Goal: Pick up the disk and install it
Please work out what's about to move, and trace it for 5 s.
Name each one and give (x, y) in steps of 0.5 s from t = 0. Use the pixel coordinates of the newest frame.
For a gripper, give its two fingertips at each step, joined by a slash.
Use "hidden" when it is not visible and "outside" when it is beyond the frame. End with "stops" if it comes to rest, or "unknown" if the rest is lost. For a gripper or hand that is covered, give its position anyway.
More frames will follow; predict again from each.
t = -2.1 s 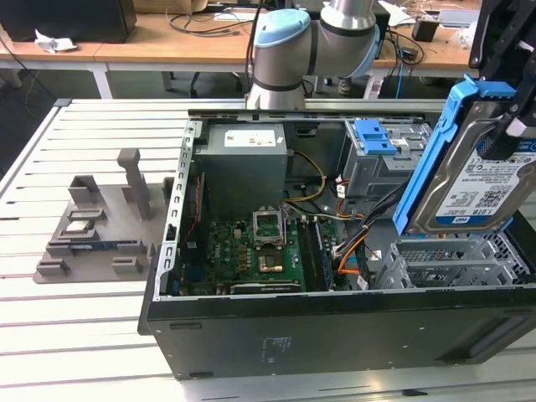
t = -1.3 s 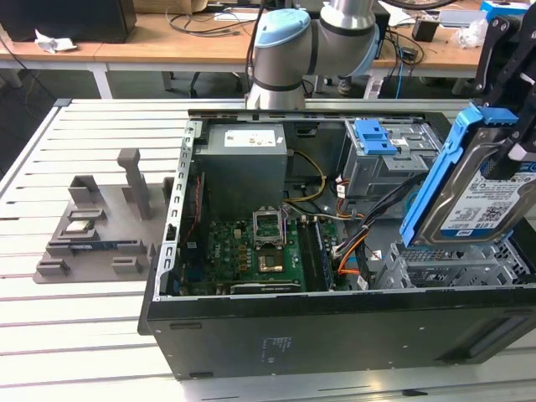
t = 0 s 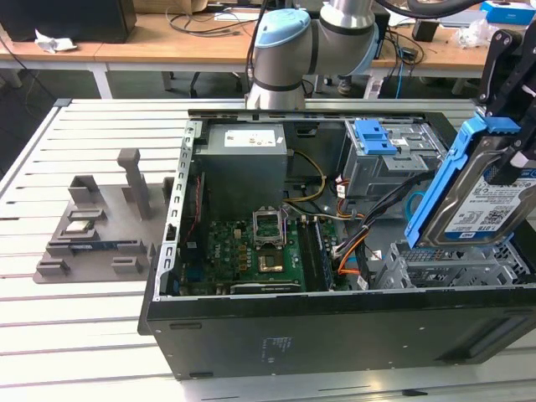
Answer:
hard drive in blue caddy: (485, 184) (483, 186) (479, 192) (476, 196) (474, 201) (471, 206) (467, 212) (464, 218) (460, 224) (451, 240) (439, 259)
gripper: (480, 158)/(496, 178) (480, 158)/(496, 178) (477, 159)/(492, 178) (472, 170)/(486, 190) (469, 174)/(483, 194) (465, 181)/(478, 201) (461, 187)/(474, 207) (456, 195)/(468, 215) (452, 201)/(464, 221) (451, 203)/(462, 223) (449, 200)/(464, 225)

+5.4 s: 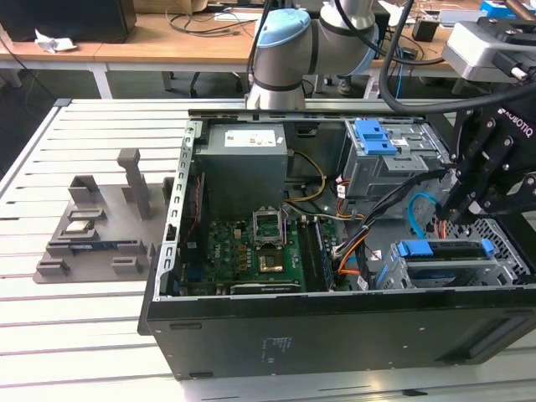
gripper: (450, 203)/(462, 223) (455, 213)/(456, 214) (455, 213)/(456, 213) (456, 213)/(456, 214) (465, 210)/(466, 211) (480, 207)/(480, 207) (497, 200)/(497, 201) (502, 198)/(503, 198) (497, 202)/(497, 202) (481, 199)/(482, 200) (473, 197)/(474, 198)

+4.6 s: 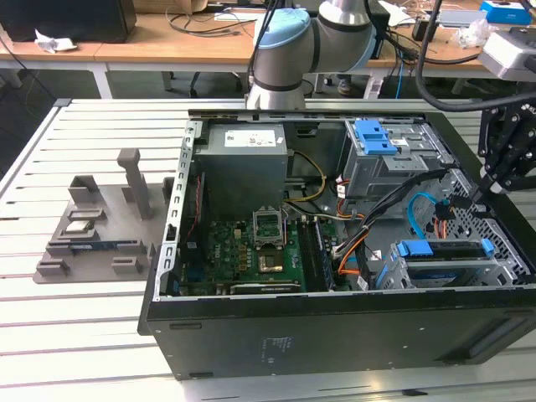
gripper: (480, 199)/(480, 199) (470, 195)/(470, 196) (467, 193)/(467, 193) (466, 191)/(468, 195) (462, 185)/(472, 200) (455, 177)/(465, 191) (453, 181)/(463, 195) (455, 182)/(465, 196) (456, 183)/(466, 197) (460, 189)/(470, 203) (464, 196)/(475, 211)

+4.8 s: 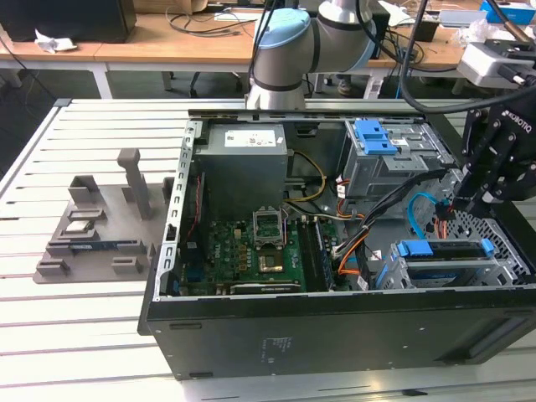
multicoloured power cable with black plug: (449, 214) (449, 214) (449, 214) (449, 214) (447, 214) (445, 214) (445, 214) (446, 217) (448, 224) (450, 227) (451, 229)
gripper: (463, 195)/(474, 210) (463, 195)/(474, 210) (459, 189)/(470, 203) (457, 194)/(467, 208) (457, 195)/(468, 209) (460, 199)/(464, 205) (461, 200)/(464, 204) (457, 205)/(460, 209) (463, 219)/(466, 223) (467, 232)/(471, 236) (466, 234)/(469, 238)

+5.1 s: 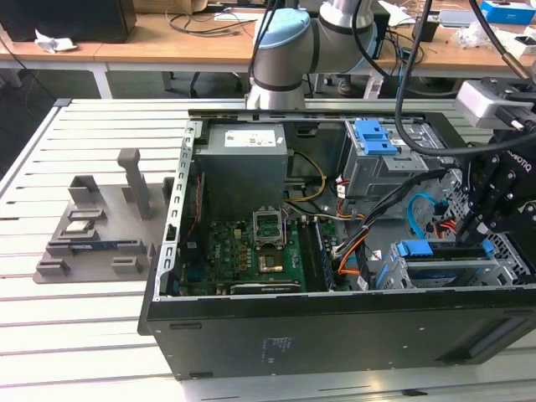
gripper: (466, 234)/(469, 239) (465, 235)/(468, 239) (464, 233)/(467, 238) (462, 235)/(466, 239) (461, 237)/(464, 241) (460, 237)/(464, 242) (463, 227)/(469, 236) (476, 212)/(477, 213) (480, 207)/(481, 207) (481, 206)/(481, 207) (476, 201)/(485, 213)

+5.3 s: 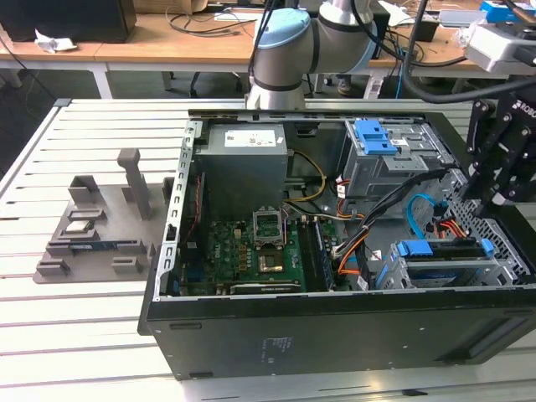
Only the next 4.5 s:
blue SATA data cable: (425, 213) (425, 213) (426, 213) (426, 214) (429, 217) (432, 221) stops
gripper: (468, 197)/(481, 213) (440, 196)/(452, 212) (437, 201)/(448, 217) (441, 207)/(443, 211) (444, 215)/(447, 219) (451, 227)/(454, 231) (452, 231)/(455, 235) (451, 234)/(454, 238) stops

